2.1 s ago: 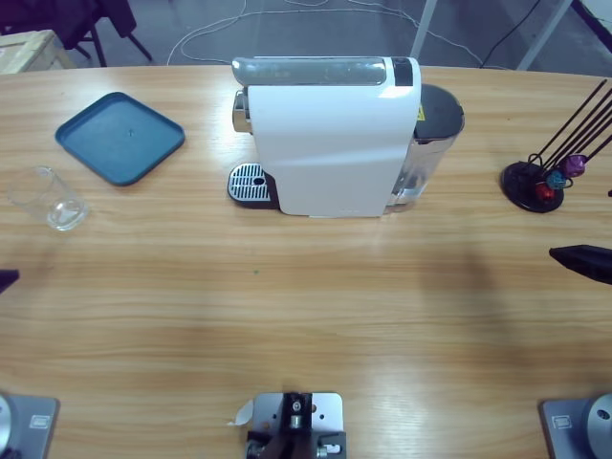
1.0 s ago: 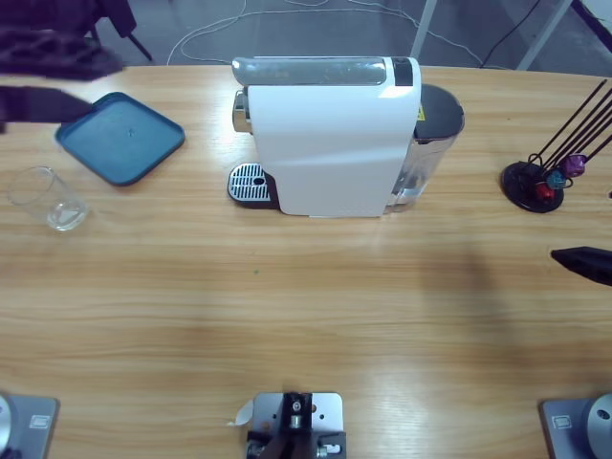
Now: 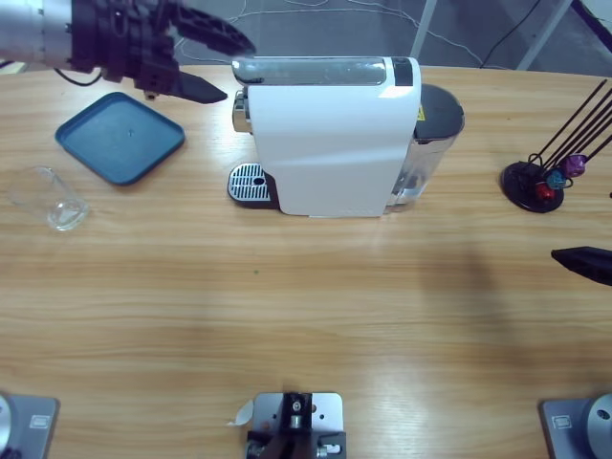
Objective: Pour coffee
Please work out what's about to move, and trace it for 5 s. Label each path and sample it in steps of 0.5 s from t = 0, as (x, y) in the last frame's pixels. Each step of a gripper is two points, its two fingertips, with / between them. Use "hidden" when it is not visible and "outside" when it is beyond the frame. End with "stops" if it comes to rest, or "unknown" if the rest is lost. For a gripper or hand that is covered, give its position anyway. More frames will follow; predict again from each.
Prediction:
silver coffee machine lid: (309, 71) (309, 70) (310, 69) (337, 56) (364, 42) (381, 34) stops
left gripper: (256, 52)/(229, 97) (251, 56)/(238, 82) (246, 60)/(247, 68) (202, 99)/(218, 130) (158, 137)/(189, 192) (131, 159)/(173, 226) (133, 150)/(177, 212) (137, 147)/(182, 207) stops
right gripper: (609, 195)/(551, 253) (609, 195)/(551, 253) (609, 195)/(551, 253) (598, 188)/(551, 226) (588, 180)/(552, 198) (582, 172)/(556, 177) (578, 161)/(557, 168) stops

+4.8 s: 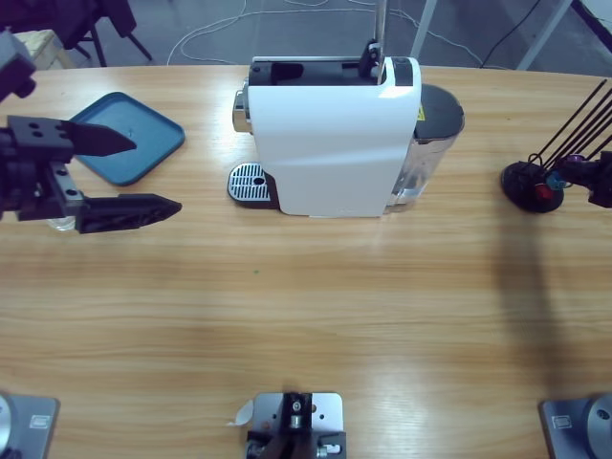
purple coffee capsule: (573, 166) (572, 164) (600, 146) (512, 111) (424, 76) (276, 72) (250, 40) (277, 40) (277, 52) (278, 64) hidden
left gripper: (138, 146)/(183, 206) (138, 146)/(183, 206) (138, 146)/(183, 205) (117, 153)/(162, 212) (97, 160)/(142, 220) (68, 163)/(115, 221) (64, 163)/(112, 220) (67, 166)/(115, 222) (68, 169)/(116, 224) stops
right gripper: (574, 162)/(554, 167) (575, 160)/(557, 166) (601, 142)/(586, 151) (516, 104)/(502, 121) (430, 66)/(418, 91) (287, 57)/(281, 93) (258, 34)/(254, 58) (283, 34)/(281, 55) (286, 47)/(284, 65) (289, 60)/(287, 74) (258, 24)/(254, 40)

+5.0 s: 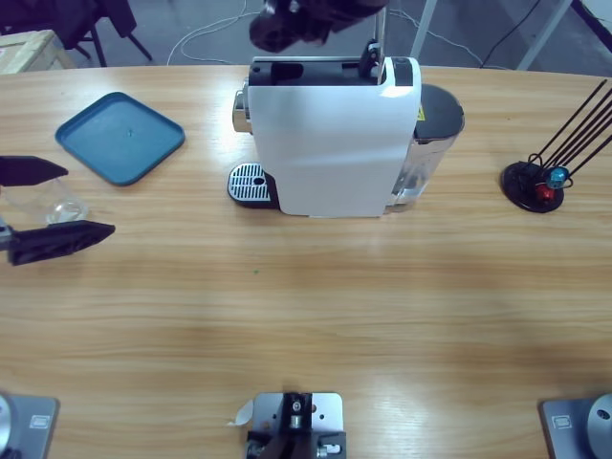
silver coffee machine lid: (381, 34) (381, 34) (373, 34) (339, 43) (306, 57) (308, 68) stops
left gripper: (69, 172)/(116, 229) (69, 173)/(115, 230) (67, 172)/(113, 228) (67, 172)/(113, 228) (67, 172)/(113, 228) (68, 175)/(114, 231) (14, 150)/(52, 180) (0, 156)/(42, 174) (8, 171)/(68, 184) (24, 176)/(81, 187) (35, 181)/(85, 194)
right gripper: (258, 24)/(254, 40) (414, 54)/(411, 86) outside outside (272, 41)/(269, 52) (275, 61)/(272, 72) (302, 57)/(299, 71) (424, 144)/(367, 176) (453, 177)/(386, 214) (453, 186)/(386, 222) (446, 195)/(381, 231)

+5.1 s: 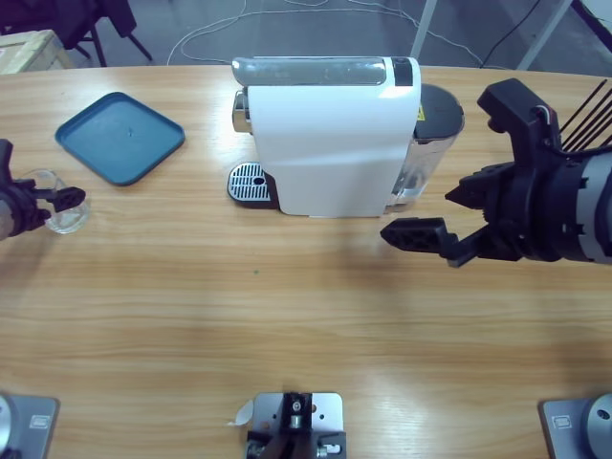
clear glass cup: (54, 201) (98, 168) (180, 125) (201, 139) (223, 152) (240, 163) stops
left gripper: (36, 182)/(86, 195) (93, 144)/(137, 177) (187, 101)/(214, 143) (210, 114)/(233, 156) (233, 127)/(252, 168) (243, 137)/(261, 179) (208, 135)/(233, 182) (173, 133)/(205, 186) (157, 130)/(193, 182) (147, 127)/(183, 177) (143, 127)/(180, 175)
right gripper: (445, 197)/(380, 233) (472, 186)/(410, 239) (575, 212)/(520, 275) (573, 212)/(519, 275) (572, 211)/(517, 275) (571, 207)/(516, 271) (574, 191)/(516, 251) (577, 175)/(516, 231) (518, 119)/(478, 157) (445, 53)/(432, 69) (409, 36)/(408, 42)

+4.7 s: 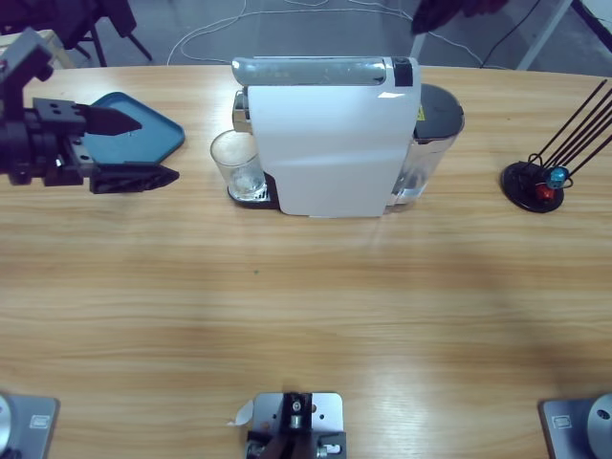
left gripper: (142, 126)/(180, 175) (143, 127)/(180, 175) (143, 127)/(180, 175) (142, 127)/(180, 175) (142, 127)/(180, 174) (140, 123)/(179, 170) (138, 116)/(176, 163) (138, 118)/(177, 164) (141, 123)/(179, 171) (148, 135)/(185, 184) (151, 142)/(187, 191)
right gripper: (415, 27)/(413, 33) (406, 42)/(404, 48) (400, 51)/(398, 57) (401, 48)/(399, 54) (422, 10)/(419, 16) (407, 20)/(405, 28) (407, 27)/(405, 35) (447, 102)/(444, 110) (533, 172)/(498, 203) (581, 197)/(528, 254) (576, 207)/(530, 272)

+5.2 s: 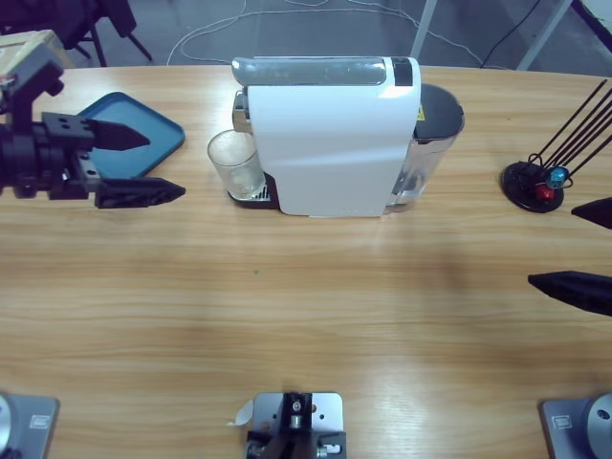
clear glass cup: (236, 164) (236, 164) (236, 164) (236, 164) (236, 164) (236, 164) (178, 125) (105, 75) (95, 81) (102, 101) (107, 117)
left gripper: (150, 142)/(186, 191) (146, 147)/(182, 197) (156, 153)/(192, 200) (176, 152)/(209, 196) (203, 145)/(230, 188) (230, 138)/(252, 180) (169, 99)/(199, 129) (85, 52)/(128, 69) (76, 59)/(117, 71) (85, 80)/(121, 89) (93, 97)/(124, 103)
right gripper: (571, 211)/(528, 278) (569, 232)/(532, 304) (571, 228)/(533, 301) (570, 226)/(531, 299) (566, 226)/(527, 298) (562, 227)/(523, 298) (558, 227)/(519, 297) (554, 227)/(514, 296) (555, 226)/(514, 293) (557, 224)/(515, 290) (558, 223)/(515, 287)

